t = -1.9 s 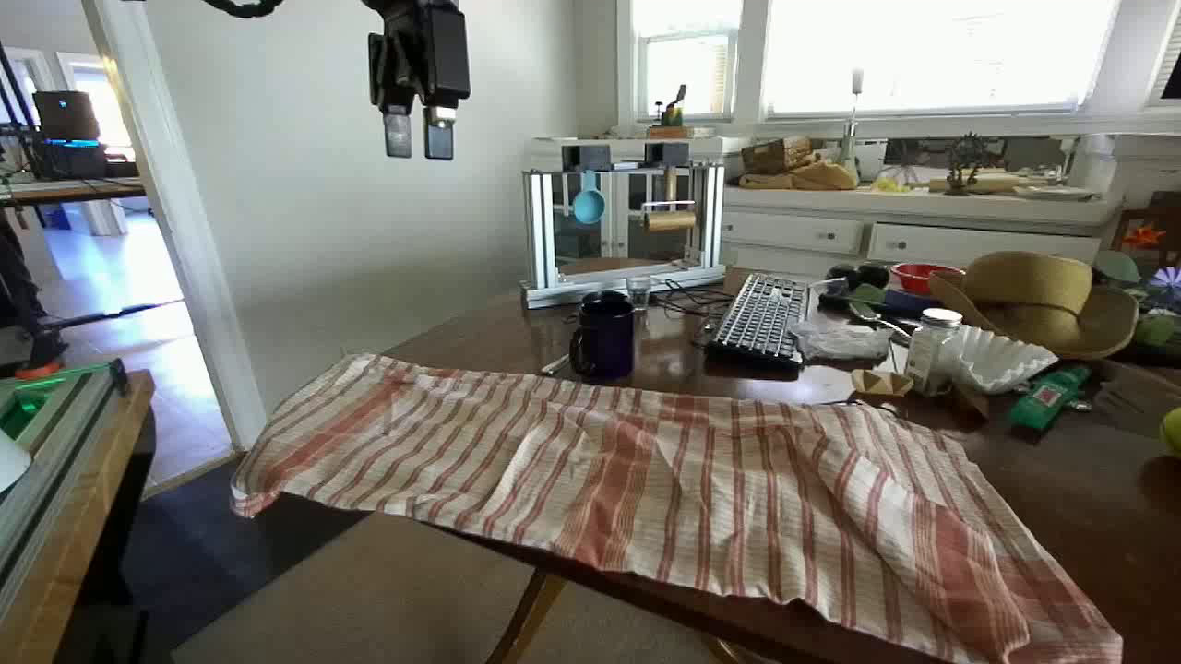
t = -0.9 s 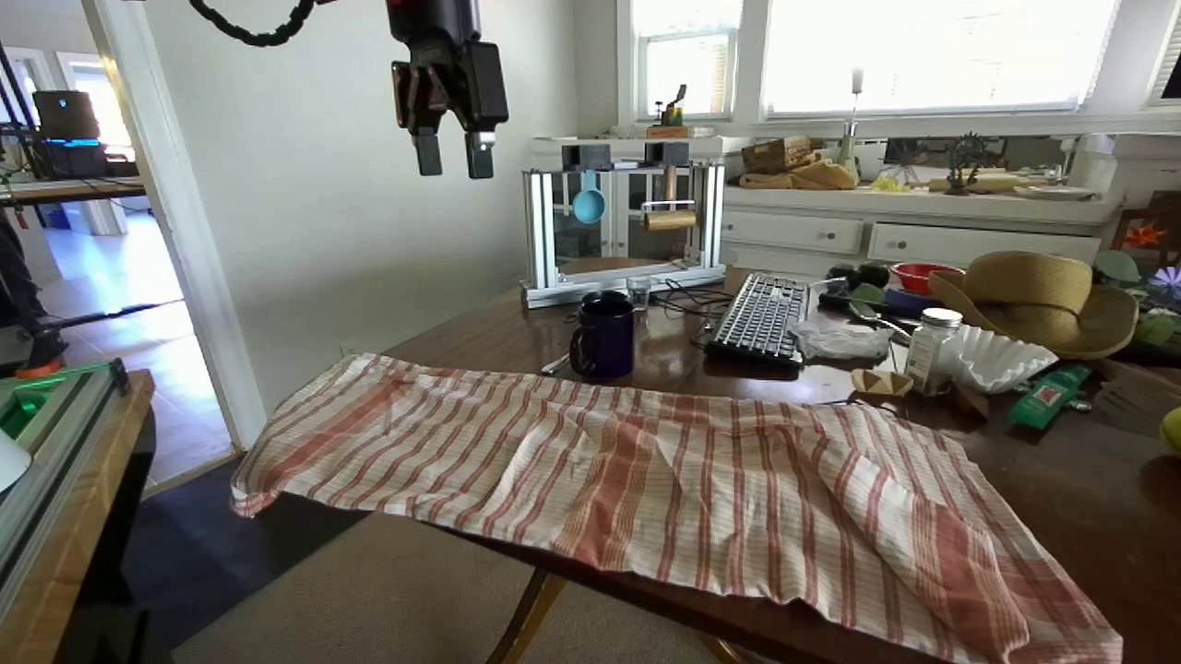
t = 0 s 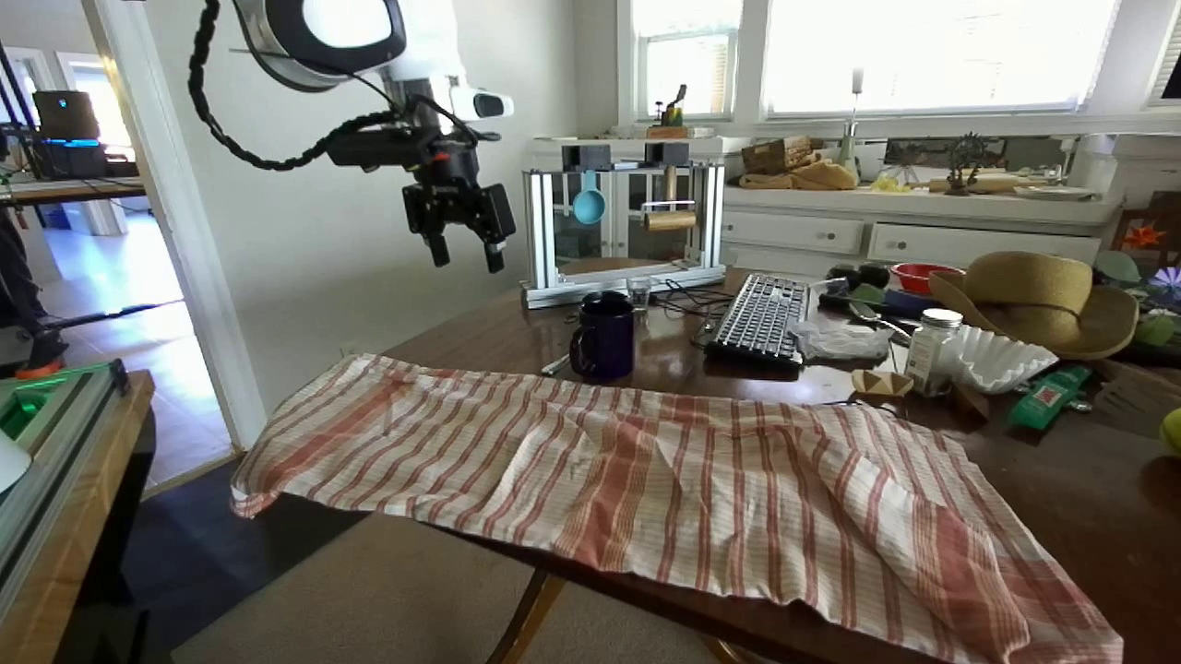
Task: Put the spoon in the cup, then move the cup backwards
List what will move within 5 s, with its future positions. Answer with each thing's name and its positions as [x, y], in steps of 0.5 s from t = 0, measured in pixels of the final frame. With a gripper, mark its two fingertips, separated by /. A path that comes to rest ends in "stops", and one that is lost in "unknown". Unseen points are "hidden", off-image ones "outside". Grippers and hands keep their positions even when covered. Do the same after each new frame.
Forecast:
gripper: [496, 270]/[445, 265] [521, 299]/[472, 293] [558, 313]/[511, 307] [562, 314]/[515, 309] [560, 313]/[515, 311] [560, 317]/[517, 316] [579, 323]/[535, 324] [583, 323]/[537, 328] [590, 332]/[545, 337] [599, 336]/[554, 340] [599, 341]/[559, 342]

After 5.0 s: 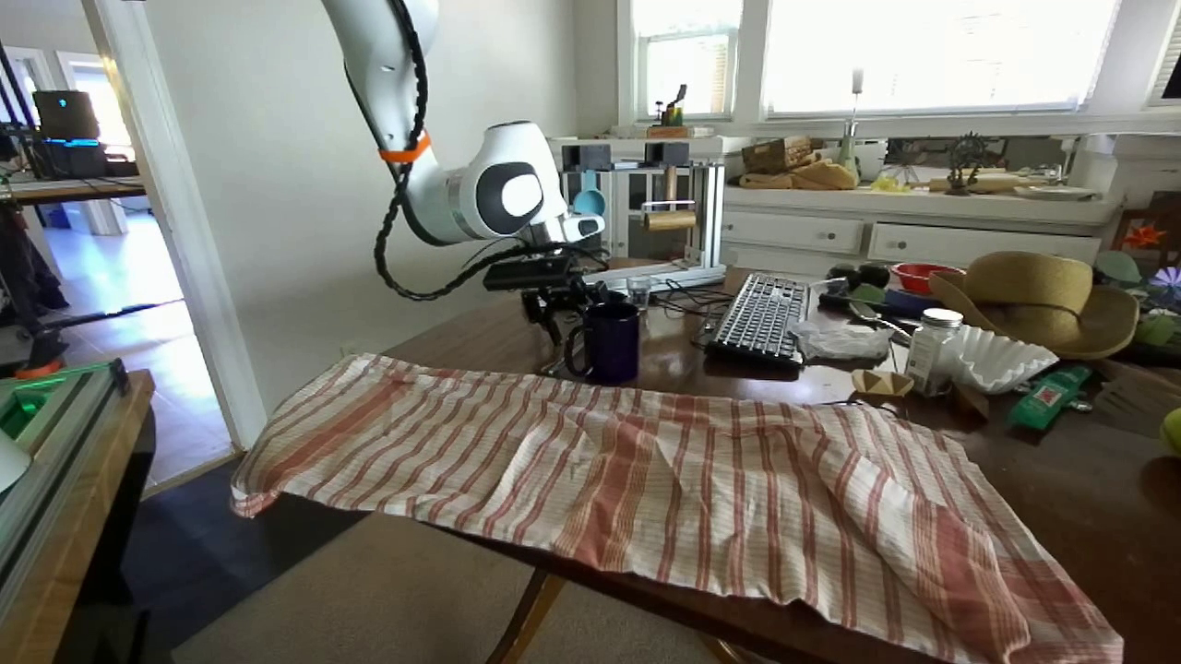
metal spoon: [574, 352] [574, 352] [574, 352] [574, 352] [576, 351] [577, 344] [578, 336] [594, 290] [609, 244] [619, 224] [612, 252]
gripper: [599, 341]/[559, 342] [597, 347]/[564, 343] [604, 350]/[576, 343] [596, 349]/[571, 341] [589, 348]/[575, 344] [585, 347]/[582, 347] [589, 332]/[585, 331] [594, 262]/[590, 262] [610, 215]/[605, 215] [628, 230]/[622, 230] [611, 263]/[605, 264]

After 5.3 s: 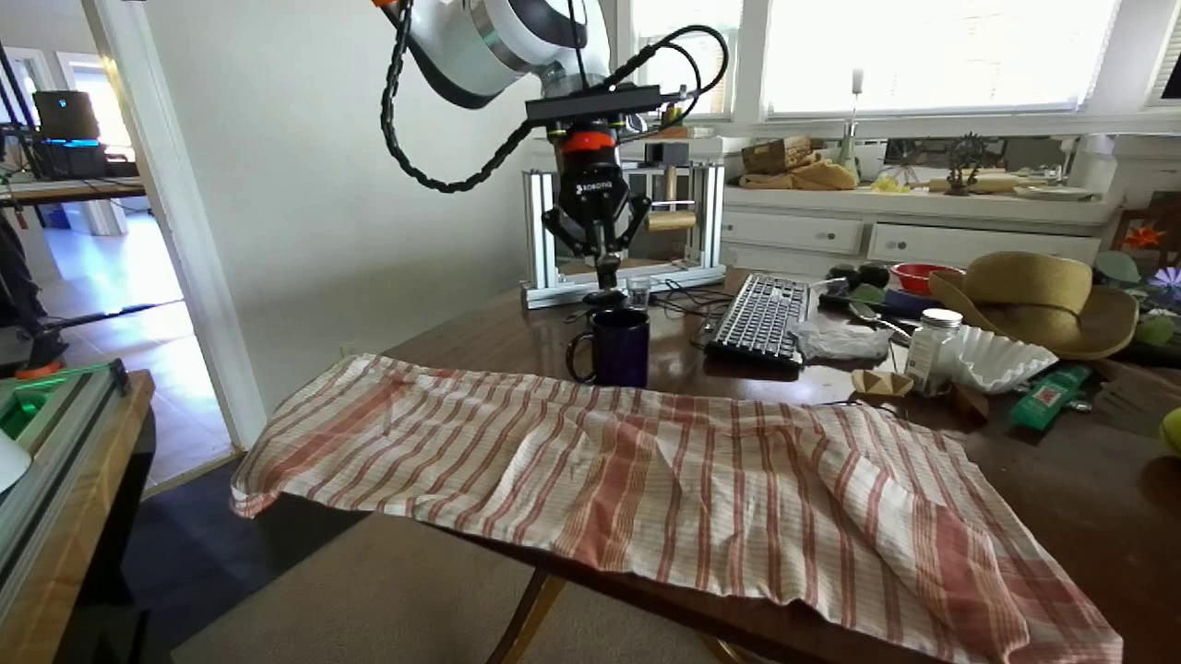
metal spoon: [607, 269] [621, 287] [628, 294] [634, 301] [637, 307] [638, 311] stops
gripper: [614, 285]/[608, 286] [627, 301]/[621, 303] [644, 306]/[638, 307] [643, 315]/[638, 317] [642, 319]/[638, 321] [640, 321]/[635, 322] [653, 311]/[621, 324] [661, 276]/[599, 297] [628, 230]/[562, 244] [564, 255]/[512, 255] [556, 313]/[519, 297]

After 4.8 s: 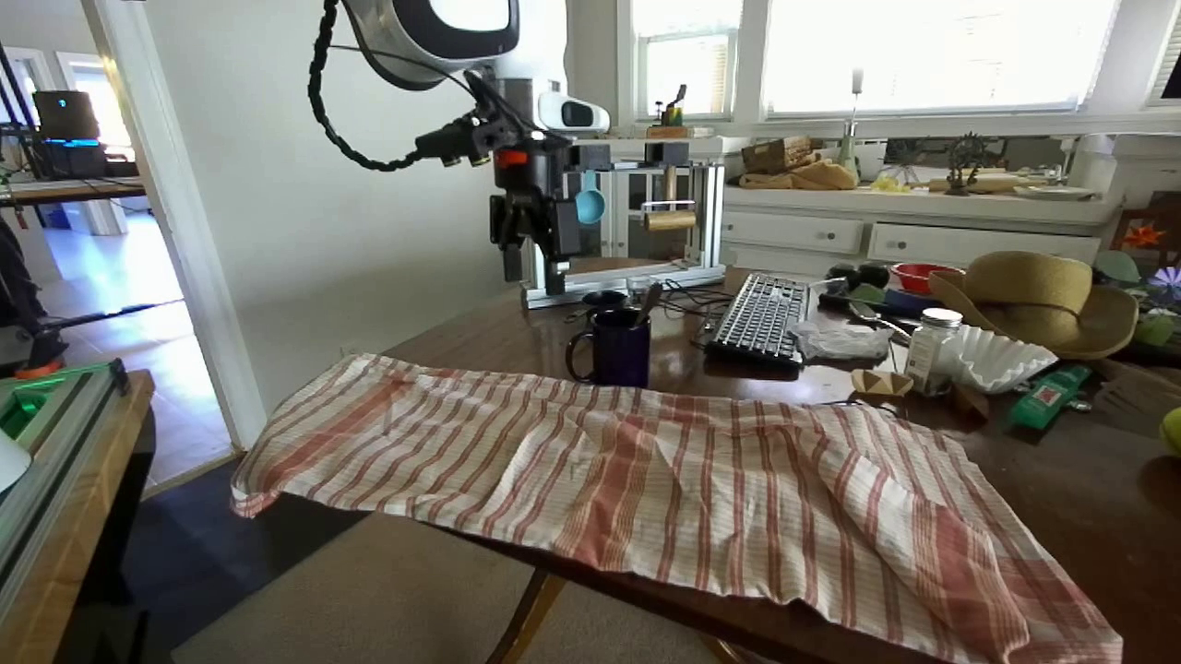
metal spoon: [637, 319] [637, 319] [637, 319] [637, 319] [638, 319] [640, 317] [643, 316] [646, 313] [653, 291] [662, 251] [668, 229]
dark purple mug: [614, 349] [614, 349] [614, 349] [614, 349] [615, 349] [618, 349] [619, 347] [622, 346] [631, 324] [644, 284] [651, 263]
gripper: [555, 295]/[515, 283] [555, 313]/[520, 298] [564, 323]/[530, 307] [589, 342]/[556, 323] [591, 353]/[573, 342] [592, 349]/[585, 345] [598, 351]/[585, 343] [600, 347]/[593, 343] [606, 339]/[598, 335] [626, 292]/[618, 290] [638, 240]/[629, 239]

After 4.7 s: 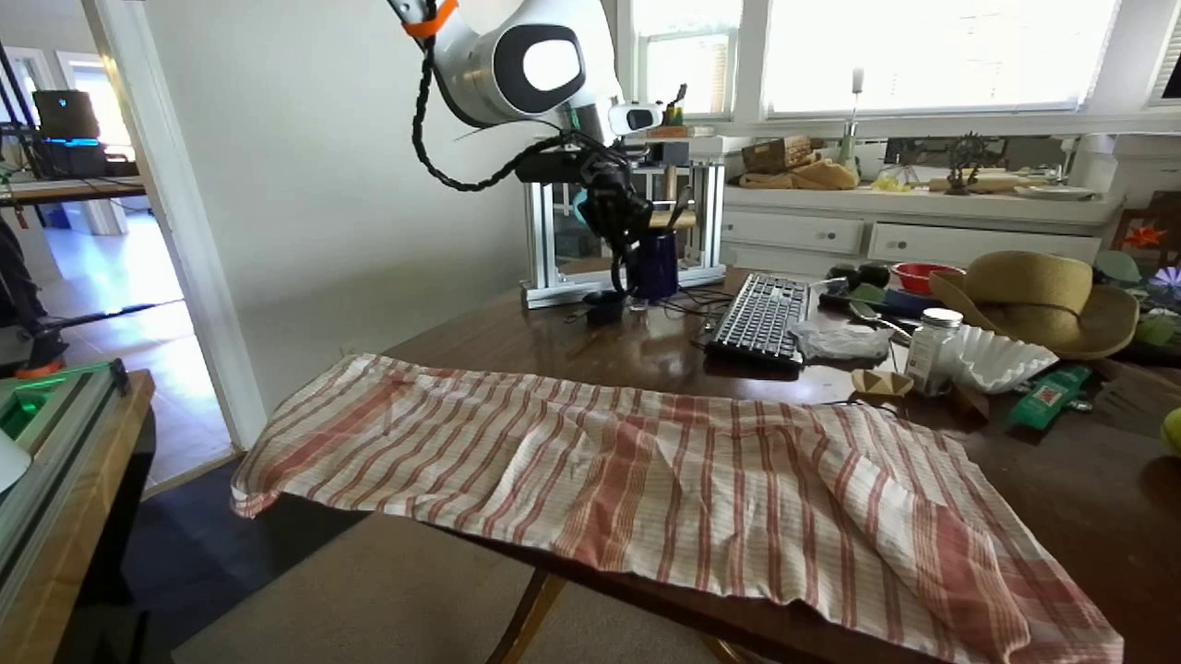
metal spoon: [666, 232] [670, 227] [674, 221] [683, 223] [691, 241] [695, 255] [697, 264] stops
dark purple mug: [650, 266] [653, 260] [656, 255] [665, 257] [671, 273] [674, 287] [673, 296] [672, 299] [676, 296] stops
gripper: [632, 265]/[623, 263] [643, 239]/[634, 238] [642, 243]/[633, 242] [653, 258]/[644, 257] [662, 277]/[653, 276] [663, 289]/[654, 288] [663, 296]/[655, 295] [663, 297]/[655, 295] [668, 295]/[660, 294] [672, 294]/[663, 292] [686, 277]/[654, 274]

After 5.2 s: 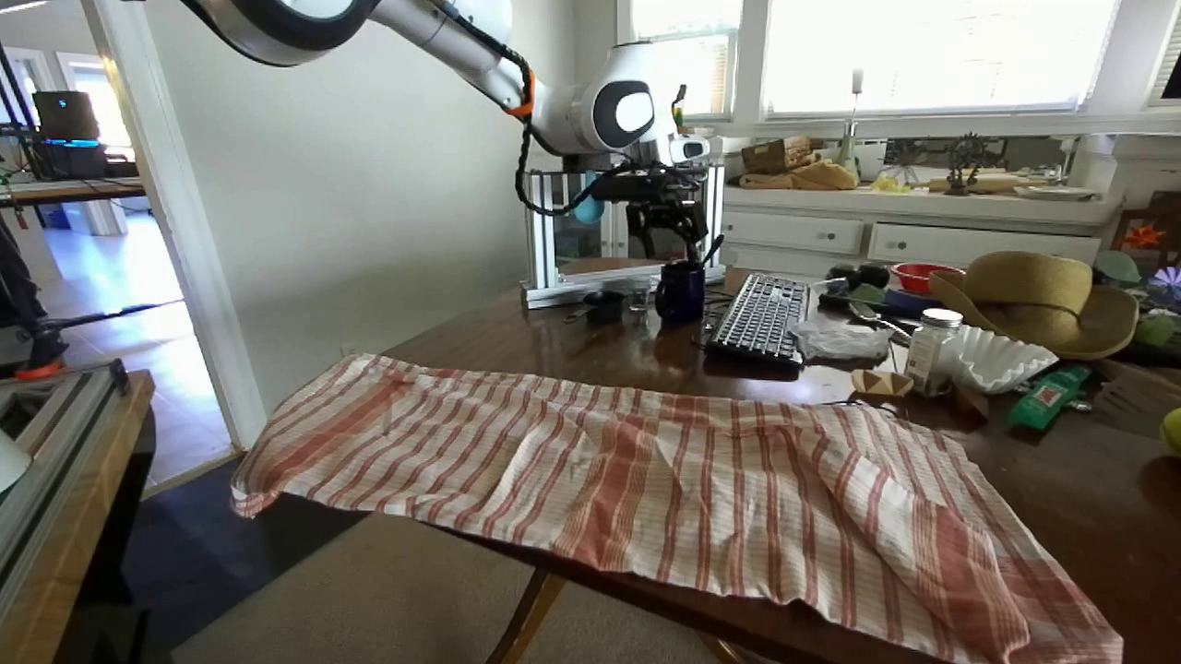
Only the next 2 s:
gripper: [693, 260]/[654, 258] [703, 204]/[660, 204] [701, 174]/[650, 173] [665, 179]/[616, 175] [571, 191]/[540, 185]

